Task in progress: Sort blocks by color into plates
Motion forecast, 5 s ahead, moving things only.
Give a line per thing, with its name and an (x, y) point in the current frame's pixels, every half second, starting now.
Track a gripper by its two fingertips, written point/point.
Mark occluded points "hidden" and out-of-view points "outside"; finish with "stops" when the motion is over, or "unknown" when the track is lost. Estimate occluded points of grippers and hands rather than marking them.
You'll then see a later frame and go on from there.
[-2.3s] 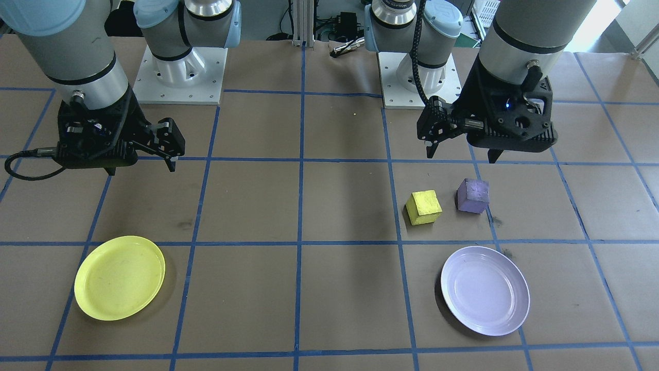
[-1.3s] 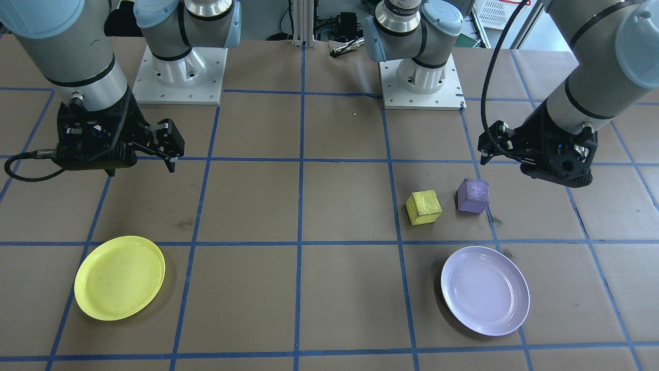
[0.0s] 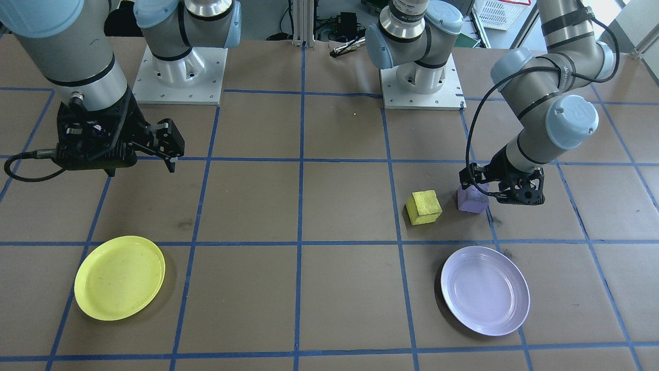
purple block: (473, 196) (473, 196) (473, 196) (479, 207) (492, 229) (506, 251) (509, 269) (502, 281) (495, 294) (491, 301) (491, 301)
robot's left gripper: (500, 189)/(465, 187) (498, 192)/(464, 190) (485, 197)/(468, 196) (480, 196)/(473, 196) (491, 191)/(484, 191) (528, 228)/(520, 228) (526, 277)/(513, 278) (534, 284)/(502, 286) (530, 284)/(495, 285) (511, 268)/(478, 275) (466, 234)/(435, 241)
robot's right gripper: (171, 169)/(115, 172) (171, 170)/(115, 173) (172, 171)/(117, 174) (172, 173)/(116, 176) (171, 175)/(115, 178) (170, 169)/(114, 173) (171, 172)/(115, 175) (171, 175)/(115, 179) (170, 180)/(113, 184) (169, 185)/(112, 189) (168, 187)/(111, 190)

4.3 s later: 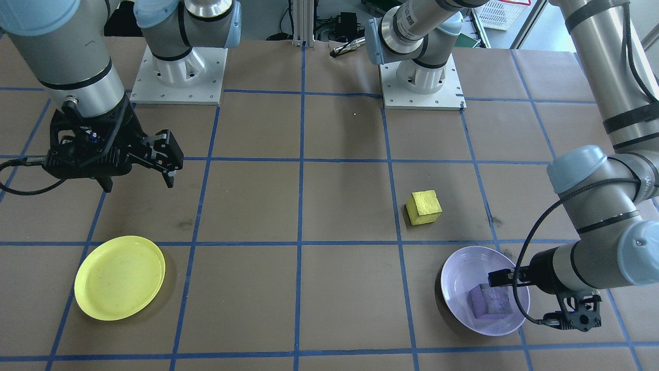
yellow block: (423, 207) (423, 207) (423, 207) (423, 207) (423, 207) (423, 207) (423, 207) (423, 207) (423, 207) (408, 203) (374, 196)
robot's left gripper: (526, 280)/(492, 283) (480, 250)/(448, 259) (464, 223)/(434, 230) (461, 212)/(431, 219) (457, 208)/(427, 215) (448, 201)/(419, 208) (443, 201)/(414, 207) (440, 204)/(413, 208) (426, 210)/(420, 211) (420, 209)/(420, 209) (364, 198)/(364, 198)

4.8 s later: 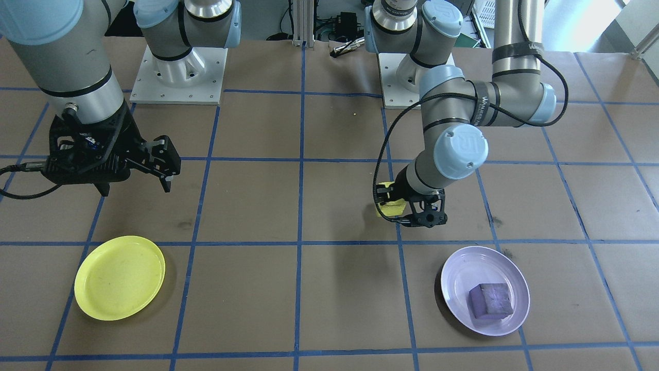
yellow block: (391, 199) (353, 191) (315, 184) (286, 178) stops
robot's left gripper: (393, 202)/(393, 202) (326, 188)/(326, 188) (292, 178)/(292, 178) (287, 178)/(281, 177) (300, 180)/(265, 176) (299, 180)/(263, 177) (314, 185)/(274, 180) (399, 187)/(355, 182) (430, 170)/(379, 165) (458, 160)/(403, 158) (469, 142)/(411, 140)
robot's right gripper: (166, 189)/(109, 192) (166, 189)/(109, 192) (166, 189)/(109, 192) (166, 188)/(109, 192) (166, 188)/(109, 193) (166, 187)/(108, 194) (166, 186)/(108, 192) (178, 177)/(125, 176) (216, 167)/(169, 163) (252, 162)/(210, 158) (283, 169)/(244, 167)

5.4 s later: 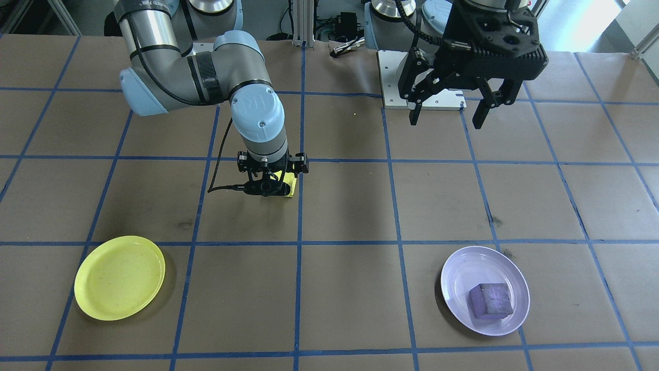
yellow block: (282, 179) (282, 179) (282, 179) (273, 185) (261, 193) (233, 210) (188, 237) (144, 264) (119, 281) stops
robot's left gripper: (475, 123)/(416, 120) (464, 121)/(405, 113) (474, 119)/(411, 108) (473, 90)/(417, 84) (499, 87)/(444, 86) (496, 86)/(441, 85) (495, 83)/(440, 82) (494, 84)/(439, 82) (494, 84)/(439, 83) (495, 87)/(440, 86) (509, 75)/(451, 74)
robot's right gripper: (295, 175)/(258, 173) (297, 176)/(261, 176) (292, 177)/(270, 177) (283, 179)/(283, 179) (280, 181)/(280, 181) (206, 216)/(206, 216) (116, 248)/(116, 248) (139, 263)/(101, 268) (138, 262)/(91, 270) (120, 234)/(66, 239) (137, 174)/(84, 173)

